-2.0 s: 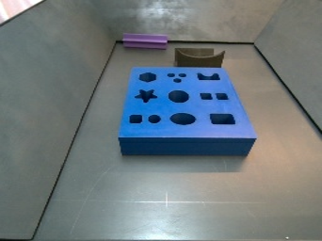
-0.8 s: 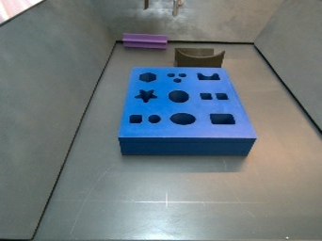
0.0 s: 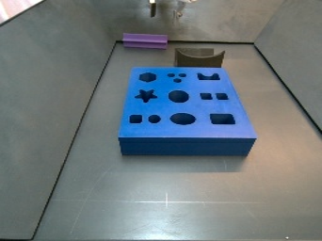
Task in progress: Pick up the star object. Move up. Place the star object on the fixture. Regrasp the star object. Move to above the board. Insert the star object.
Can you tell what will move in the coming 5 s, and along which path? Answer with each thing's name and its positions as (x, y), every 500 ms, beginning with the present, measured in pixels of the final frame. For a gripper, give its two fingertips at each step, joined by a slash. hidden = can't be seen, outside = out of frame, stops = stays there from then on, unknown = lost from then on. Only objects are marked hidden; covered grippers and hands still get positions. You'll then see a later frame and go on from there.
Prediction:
purple star peg: (145, 41) (145, 41) (145, 41) (145, 41) (145, 41) (145, 42) (145, 42) (143, 44) (144, 45) (143, 43) (143, 31)
gripper: (176, 25)/(155, 18) (177, 27)/(160, 20) (176, 29)/(165, 21) (164, 33)/(157, 25) (153, 42)/(150, 33) (147, 50)/(149, 40) (144, 55)/(147, 45) (145, 52)/(146, 48) (144, 53)/(146, 49) (145, 51)/(146, 46) (145, 40)/(146, 36)

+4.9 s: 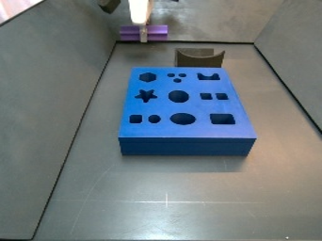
purple star peg: (143, 33) (144, 23) (143, 12) (143, 1) hidden (156, 0) (171, 3) (185, 4) (195, 2) (205, 0) (204, 3)
gripper: (145, 41)/(146, 37) (145, 31)/(147, 28) (145, 21)/(147, 18) (144, 8)/(146, 5) outside (160, 3)/(157, 0) (181, 10)/(172, 7) (199, 13)/(186, 11) (214, 6)/(198, 9) stops

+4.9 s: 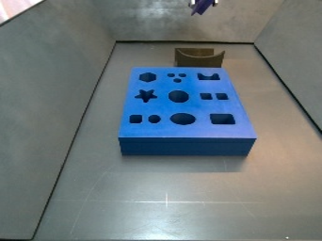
purple star peg: (204, 1) (203, 12) (202, 29) (202, 43) (202, 46) stops
gripper: (214, 6)/(198, 7) (210, 15)/(195, 16) (208, 42)/(194, 42) (209, 56)/(195, 56) (218, 53)/(188, 53) (223, 31)/(191, 30) (231, 10)/(195, 8) outside outside outside outside

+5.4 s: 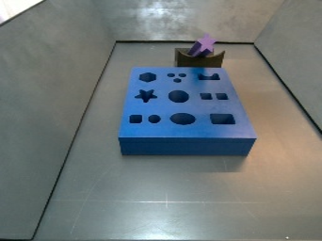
purple star peg: (201, 48) (201, 48) (201, 48) (201, 48) (201, 47) (206, 34) (216, 13) (218, 2) hidden (184, 0) (167, 1)
gripper: outside outside (229, 3)/(192, 2) (223, 33)/(189, 33) (213, 50)/(194, 51) (219, 35)/(204, 35) (231, 6)/(213, 7) outside outside outside outside

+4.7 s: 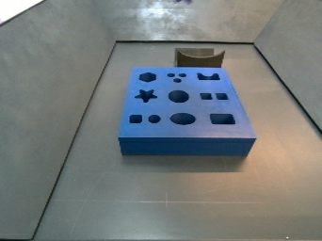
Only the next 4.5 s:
purple star peg: (184, 0) (160, 2) (156, 5) (153, 9) (148, 21) (144, 41) (144, 54) (149, 63) (149, 75) (151, 74)
gripper: outside outside outside outside outside (157, 28)/(136, 23) (155, 43)/(137, 37) (161, 51)/(144, 45) (159, 68)/(143, 61) (161, 67)/(146, 60)

